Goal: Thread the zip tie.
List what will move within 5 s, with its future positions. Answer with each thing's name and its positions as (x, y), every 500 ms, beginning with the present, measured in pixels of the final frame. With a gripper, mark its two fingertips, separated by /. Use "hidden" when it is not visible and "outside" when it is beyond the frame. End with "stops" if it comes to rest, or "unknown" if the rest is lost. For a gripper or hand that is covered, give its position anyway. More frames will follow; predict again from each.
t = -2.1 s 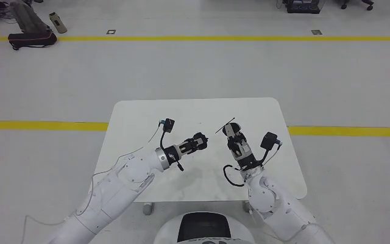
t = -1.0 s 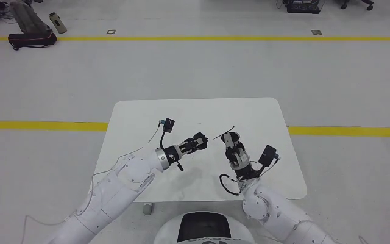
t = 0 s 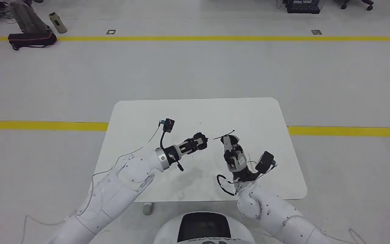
black zip tie: (224, 135) (222, 135) (220, 135) (219, 135) (219, 135) (218, 135) stops

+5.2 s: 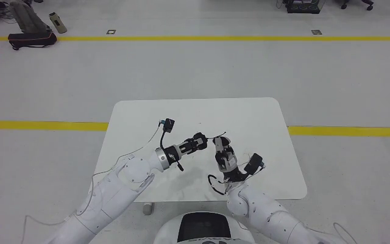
black zip tie: (216, 137) (215, 137) (213, 137) (214, 138) (216, 137) (220, 134) (220, 130) (219, 126) (220, 124) (220, 124) (220, 121)
black zip tie: (204, 140) (204, 140) (204, 140) (204, 140) (204, 140) (209, 138) (211, 137) (213, 135) (214, 135) (215, 134) (215, 131)
robot's left gripper: (205, 138)/(206, 138) (205, 138)/(206, 138) (205, 138)/(206, 138) (205, 138)/(206, 138) (205, 138)/(206, 138) (210, 136)/(210, 136) (220, 135)/(220, 135) (216, 132)/(215, 132) stops
robot's right gripper: (217, 136)/(217, 136) (217, 136)/(217, 136) (215, 136)/(215, 136) (216, 136)/(216, 136) (226, 151)/(243, 136) (222, 157)/(249, 136) (224, 161)/(256, 137) (223, 162)/(256, 137) (222, 161)/(255, 137) (223, 152)/(257, 131) (220, 148)/(256, 127)

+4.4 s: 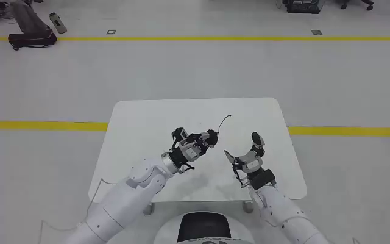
robot's right gripper: (223, 153)/(258, 132) (221, 150)/(256, 129) (219, 144)/(255, 125) (219, 138)/(242, 125) (214, 137)/(235, 124) (214, 134)/(231, 124) (214, 132)/(227, 124) (214, 130)/(224, 124) (214, 129)/(221, 124) (216, 128)/(217, 127) (216, 129)/(216, 129)

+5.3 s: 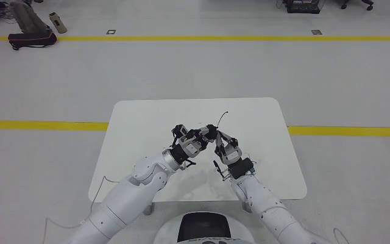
black zip tie: (219, 123) (218, 124) (218, 126) (219, 128) (221, 130) (222, 130) (224, 130) (226, 131) stops
robot's right gripper: (217, 130)/(217, 130) (220, 130)/(220, 130) (221, 130)/(222, 130) (223, 131)/(223, 131) (224, 132)/(225, 132) (226, 132)/(226, 132) (226, 131)/(227, 131) (228, 131)/(229, 131) (230, 131)/(230, 131) (231, 132)/(231, 131) (230, 135)/(244, 127)

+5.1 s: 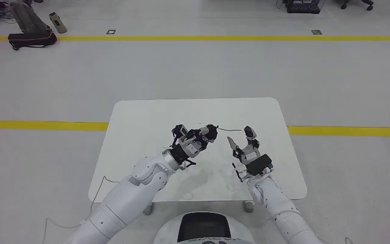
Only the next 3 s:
robot's right gripper: (227, 137)/(248, 126) (236, 136)/(262, 125) (235, 132)/(257, 127) (256, 121)/(266, 127) (274, 115)/(268, 126) stops

